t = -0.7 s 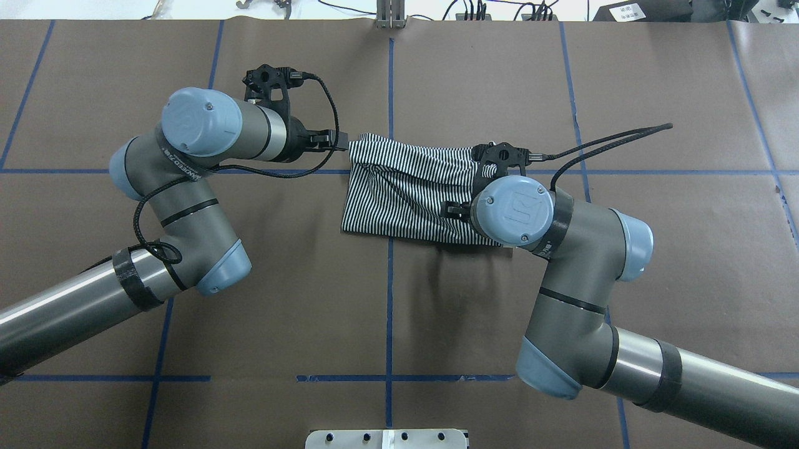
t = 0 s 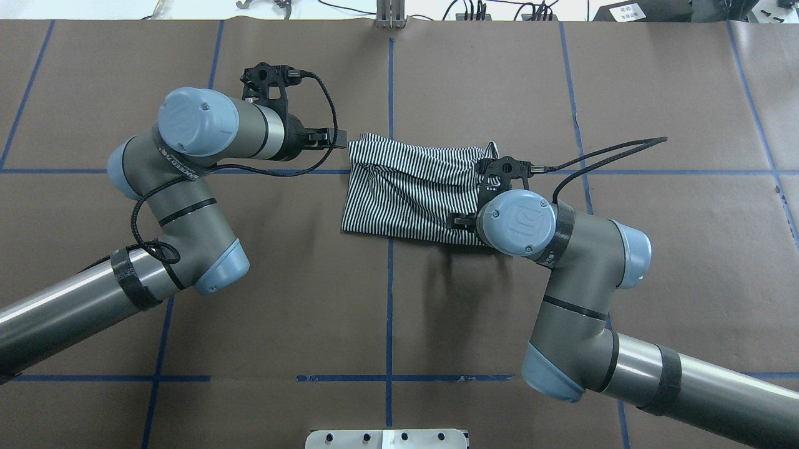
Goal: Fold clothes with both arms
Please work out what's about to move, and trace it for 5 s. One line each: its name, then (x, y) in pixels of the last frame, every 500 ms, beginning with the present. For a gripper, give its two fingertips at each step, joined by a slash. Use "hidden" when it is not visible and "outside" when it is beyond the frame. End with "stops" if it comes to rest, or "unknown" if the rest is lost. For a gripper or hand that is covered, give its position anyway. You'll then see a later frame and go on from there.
robot's left gripper: (300, 143)/(342, 142) (298, 144)/(340, 143) (297, 144)/(338, 143) (297, 144)/(338, 143) (250, 140)/(295, 145) (106, 96)/(159, 120) outside/(6, 151) outside outside outside outside
robot's right gripper: (463, 223)/(509, 227) (462, 229)/(507, 233) (457, 225)/(501, 228) (470, 213)/(519, 216) (533, 164)/(584, 161) (709, 139)/(761, 122) outside outside stops

